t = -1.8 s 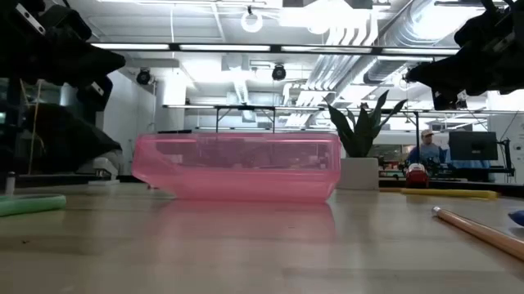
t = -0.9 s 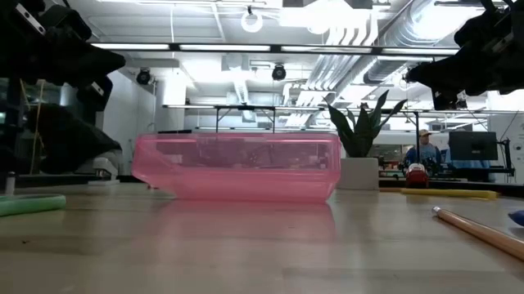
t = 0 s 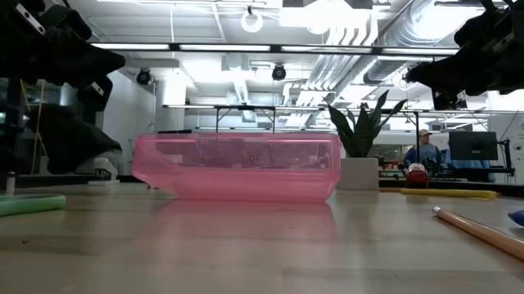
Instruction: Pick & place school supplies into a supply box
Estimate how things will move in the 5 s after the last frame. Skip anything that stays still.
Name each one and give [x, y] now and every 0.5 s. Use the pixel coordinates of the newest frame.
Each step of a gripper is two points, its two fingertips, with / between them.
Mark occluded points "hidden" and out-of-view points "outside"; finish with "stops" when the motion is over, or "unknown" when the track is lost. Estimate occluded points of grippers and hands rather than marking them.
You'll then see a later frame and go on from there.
robot's left gripper: [124, 64]/[124, 64] [129, 52]/[128, 52] [156, 30]/[156, 30] [189, 43]/[189, 43] [172, 87]/[172, 87] [161, 92]/[161, 92] [165, 85]/[165, 85] [155, 139]/[160, 138] [159, 167]/[174, 166] [157, 173]/[166, 173] [147, 168]/[156, 169]
robot's right gripper: [410, 77]/[410, 77] [410, 77]/[410, 77] [409, 77]/[409, 77] [410, 77]/[410, 77] [409, 76]/[409, 76] outside outside outside outside stops

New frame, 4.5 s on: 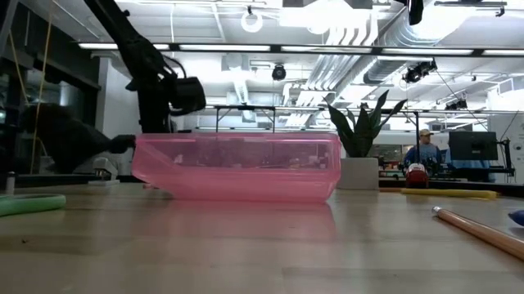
pink pencil: [168, 187] [168, 186] [169, 186] [169, 185] [184, 87] [213, 4] [211, 10] [224, 58] [237, 106] [242, 148] [244, 187]
robot's left gripper: [157, 173]/[166, 173] [147, 168]/[156, 169] [145, 182]/[154, 182] [156, 166]/[157, 166] [192, 77]/[192, 77] outside outside [223, 10]/[223, 10] [248, 96]/[248, 96] [236, 155]/[236, 155] [234, 155]/[227, 154]

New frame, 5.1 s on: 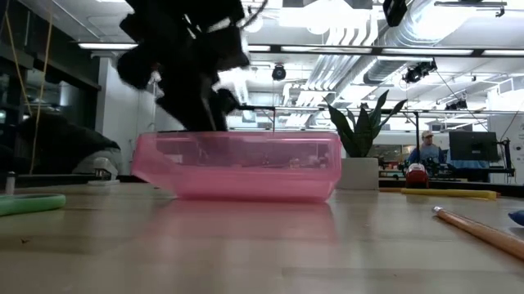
robot's left gripper: [228, 150]/[219, 148] outside outside outside [179, 76]/[189, 73] [167, 146]/[180, 147] [168, 176]/[182, 177] [169, 181]/[180, 182] [177, 174]/[181, 174] [191, 127]/[194, 126] [224, 2]/outside

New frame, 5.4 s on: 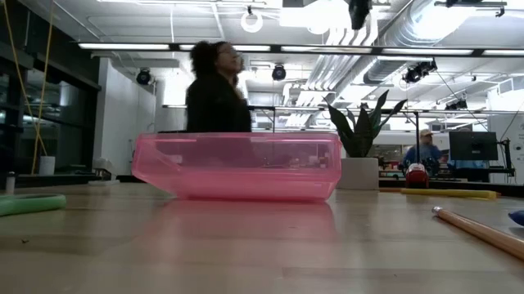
translucent pink supply box: [237, 167] [237, 167] [237, 167] [237, 167] [237, 167] [237, 167] [237, 167] [237, 167] [237, 171] [232, 172] [226, 169]
pink-handled scissors: hidden hidden hidden hidden hidden [278, 6] [260, 35] [241, 65] [228, 91] [223, 109] [234, 136]
robot's right gripper: outside outside outside outside outside outside [254, 25]/[254, 25] [259, 23]/[259, 23] [261, 54]/[261, 54] [252, 86]/[251, 86] [268, 103]/[257, 99]

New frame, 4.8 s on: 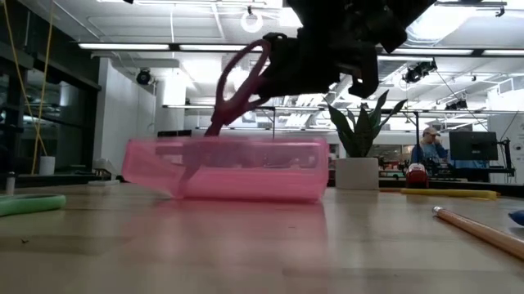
translucent pink supply box: [227, 169] [225, 170] [221, 185] [221, 185] [227, 184] [234, 183] stops
pink-handled scissors: [223, 114] [250, 169] [248, 185] [248, 185] [252, 188] [255, 192] stops
robot's left gripper: outside outside outside outside outside outside outside outside outside [167, 1]/outside [57, 110]/outside
robot's right gripper: [260, 96]/[254, 93] [286, 115]/[268, 110] [288, 116]/[273, 113] [261, 84]/[261, 85] [220, 149]/[220, 149] [239, 177]/[239, 177] [287, 49]/[287, 49] outside stops

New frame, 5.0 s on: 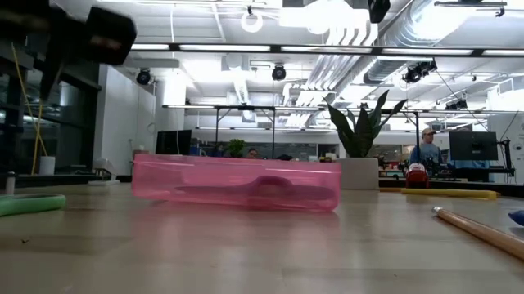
translucent pink supply box: [236, 183] [236, 183] [236, 183] [236, 183] [239, 183] [249, 184] [251, 184] [251, 184] [250, 184] [246, 184] [232, 185]
pink-handled scissors: [255, 192] [255, 192] [255, 192] [255, 192] [258, 191] [265, 190] [267, 189] [267, 189] [267, 189] [262, 190] [248, 191]
green-handled scissors: [12, 206] [12, 206] [9, 206] [51, 134] [142, 64] [209, 159] [225, 178] [226, 178] [226, 179] [225, 184] [218, 186]
robot's left gripper: [57, 110]/outside [49, 197]/outside [40, 217]/outside [26, 174]/[14, 174] outside outside outside outside outside stops
robot's right gripper: outside outside outside outside outside outside outside [285, 119]/[285, 119] [279, 162]/[279, 162] [292, 166]/[292, 166] [304, 126]/[304, 126]

